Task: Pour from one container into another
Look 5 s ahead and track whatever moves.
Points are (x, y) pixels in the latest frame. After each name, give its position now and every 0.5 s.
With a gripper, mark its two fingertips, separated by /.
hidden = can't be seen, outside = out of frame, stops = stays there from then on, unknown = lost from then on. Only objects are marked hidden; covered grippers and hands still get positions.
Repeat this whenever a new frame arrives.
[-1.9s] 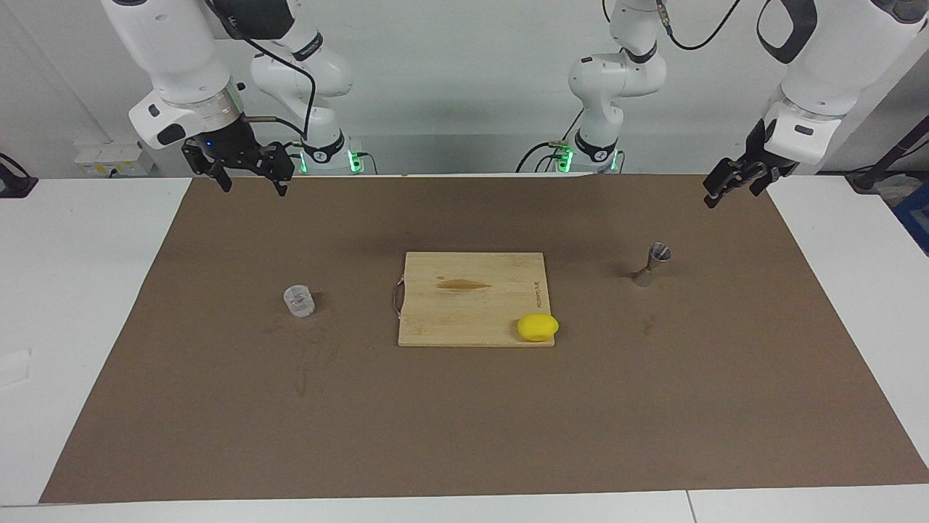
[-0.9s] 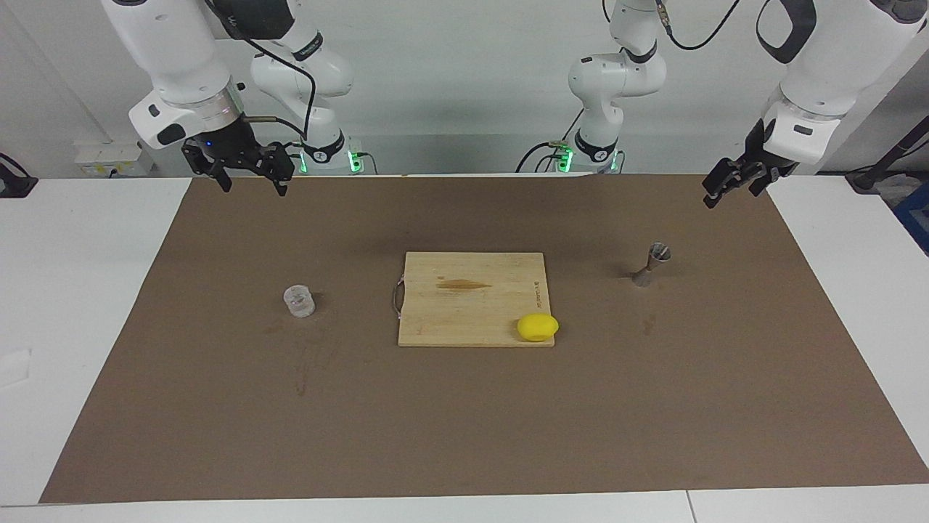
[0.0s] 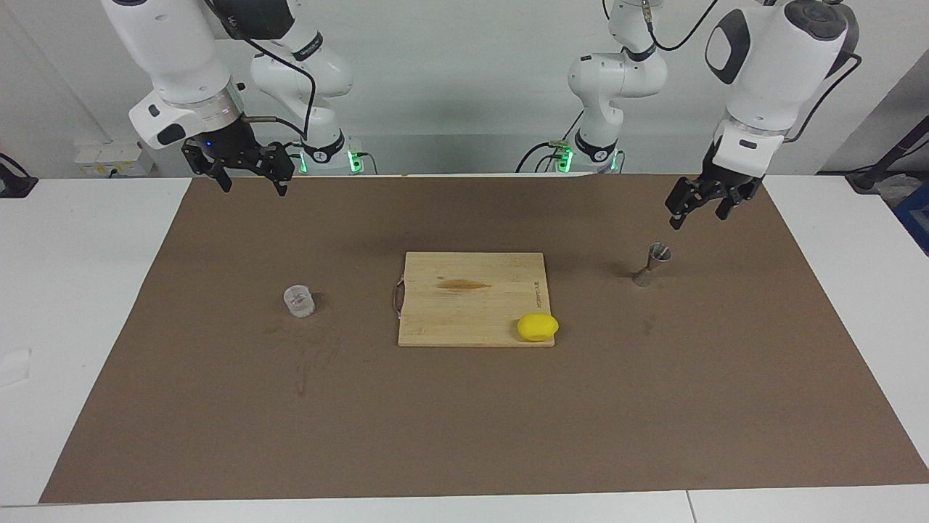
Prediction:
robot's left gripper: (679, 225)/(721, 216) (652, 240)/(692, 233) (642, 250)/(681, 244) (640, 267)/(679, 260) (641, 272)/(681, 267) (645, 258)/(684, 269) (663, 230)/(697, 261) (694, 203)/(720, 240) (685, 214)/(705, 252) (687, 228)/(706, 266) (683, 231)/(701, 268)

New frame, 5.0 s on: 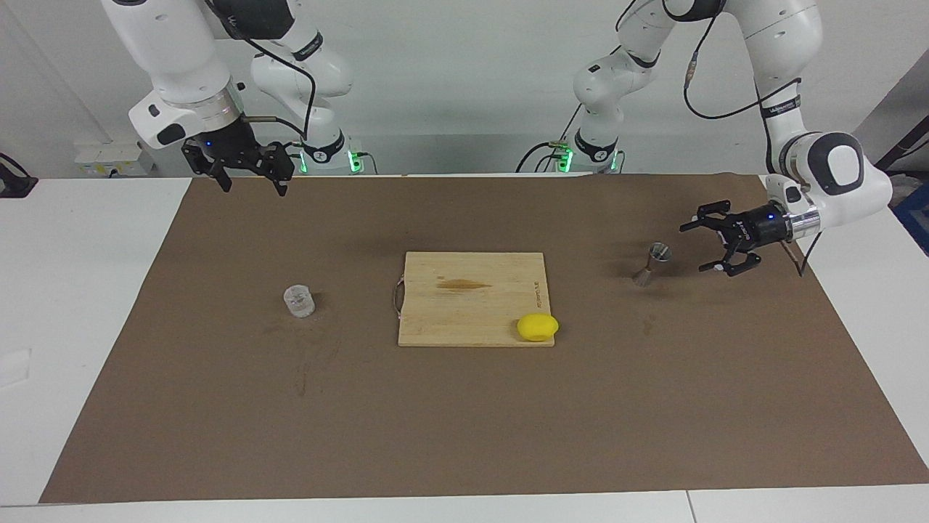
robot's left gripper: (683, 231)/(701, 268) (682, 233)/(700, 269) (686, 232)/(703, 269) (684, 233)/(701, 270) (676, 233)/(690, 270) (680, 238)/(695, 274) (690, 238)/(707, 273) (681, 248)/(696, 284) (674, 253)/(688, 287) (667, 248)/(679, 283) (657, 243)/(667, 277)

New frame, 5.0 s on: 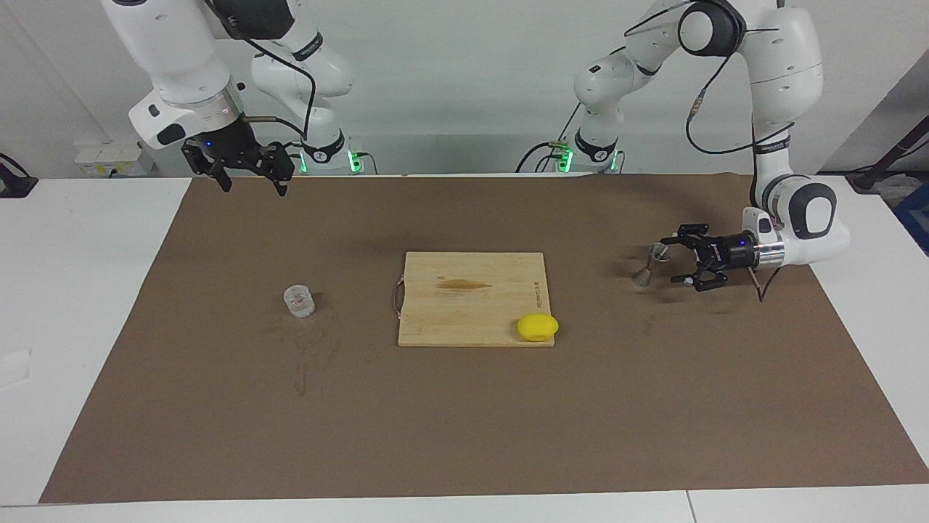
metal jigger: (652, 264) (652, 264) (652, 264) (652, 264) (651, 267) (641, 267) (621, 270) (587, 261) (543, 256) (508, 258) (459, 266)
robot's left gripper: (656, 243)/(666, 277) (650, 241)/(658, 273) (649, 241)/(657, 272) (647, 245)/(653, 268) (644, 249)/(648, 263) (613, 246)/(615, 259) (609, 246)/(610, 254) (579, 239)/(579, 248) (531, 238)/(531, 248) (480, 244)/(481, 254) (441, 253)/(443, 264)

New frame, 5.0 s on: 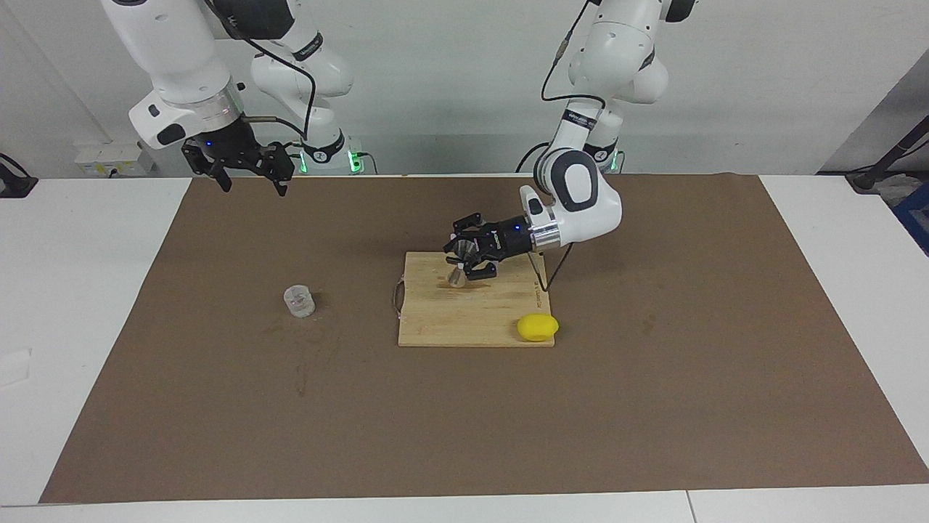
metal jigger: (460, 266) (447, 272) (438, 272) stops
robot's left gripper: (441, 252)/(444, 263) (427, 260)/(431, 271) (422, 265)/(427, 276) (423, 252)/(438, 286) (441, 250)/(457, 285) (489, 243)/(503, 278) (566, 239)/(575, 273) (663, 227)/(675, 263) (720, 210)/(742, 247) (732, 179)/(765, 214) (672, 179)/(713, 196)
robot's right gripper: (230, 188)/(281, 192) (230, 188)/(281, 192) (230, 188)/(281, 192) (234, 192)/(282, 196) (241, 191)/(279, 210) (250, 221)/(265, 252) (259, 272)/(262, 305) (276, 294)/(277, 326) (289, 294)/(291, 324) (299, 292)/(302, 320) (304, 297)/(305, 314)

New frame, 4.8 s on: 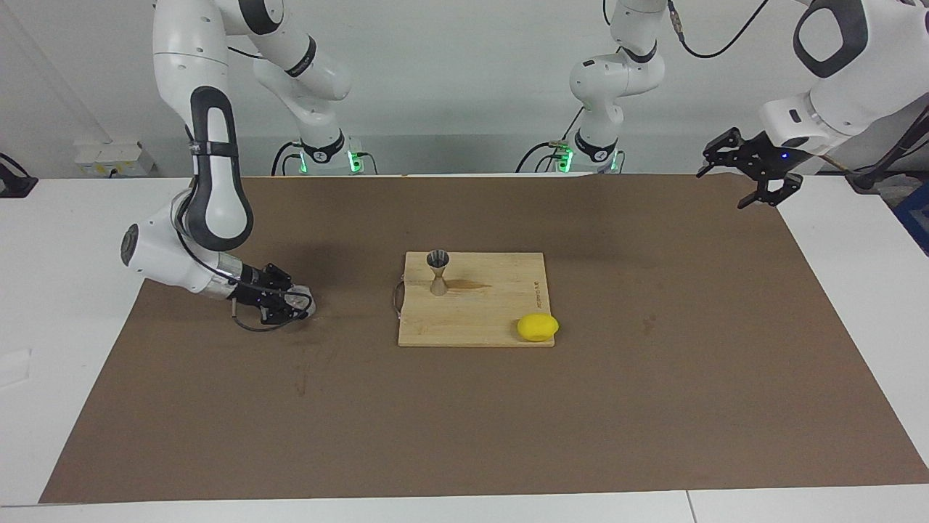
small clear glass: (299, 301) (308, 296) (365, 276) (397, 266) (410, 262) (412, 264) (415, 262) stops
robot's left gripper: (691, 175)/(731, 200) (648, 202)/(690, 204) (669, 229)/(713, 227) (703, 234)/(745, 229) (714, 234)/(754, 227) stops
robot's right gripper: (304, 298)/(306, 315) (317, 290)/(317, 308) (363, 276)/(363, 296) (393, 265)/(393, 285) (405, 260)/(408, 279) (411, 260)/(417, 277) (414, 260)/(423, 276) (410, 260)/(421, 275) stops

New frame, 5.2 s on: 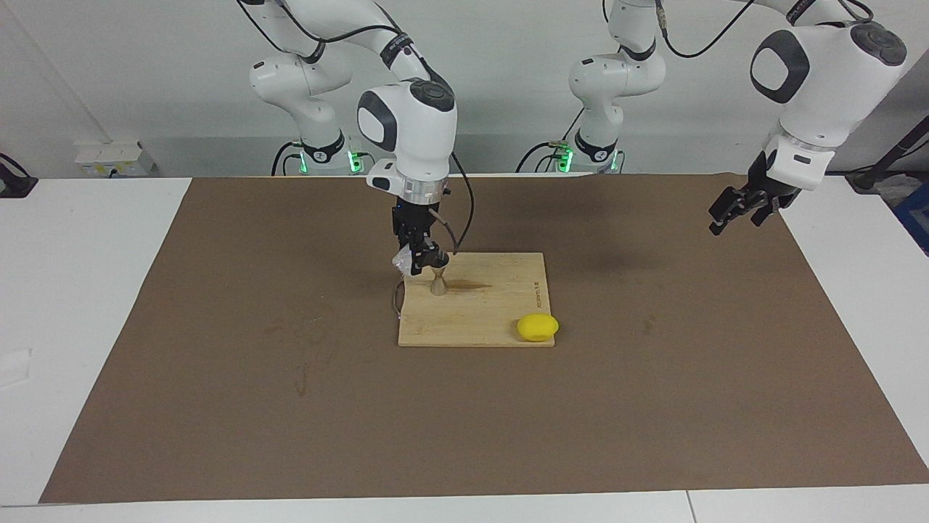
small clear glass: (408, 257) (404, 264) (368, 282) (317, 305) (305, 308) stops
robot's left gripper: (718, 231)/(756, 222) (718, 231)/(756, 222) (717, 231)/(755, 222) (716, 231)/(753, 222) (716, 231)/(753, 222) (715, 232)/(751, 222) (696, 235)/(731, 223) (688, 234)/(724, 223) (718, 193)/(763, 185) (721, 177)/(768, 171) (719, 180)/(767, 175)
robot's right gripper: (405, 258)/(416, 273) (397, 264)/(402, 281) (358, 287)/(358, 306) (322, 301)/(320, 320) (306, 304)/(304, 323) (299, 295)/(295, 329) (278, 287)/(272, 320) (296, 265)/(316, 290) (280, 243)/(324, 252) (250, 205)/(302, 209) (243, 197)/(295, 200)

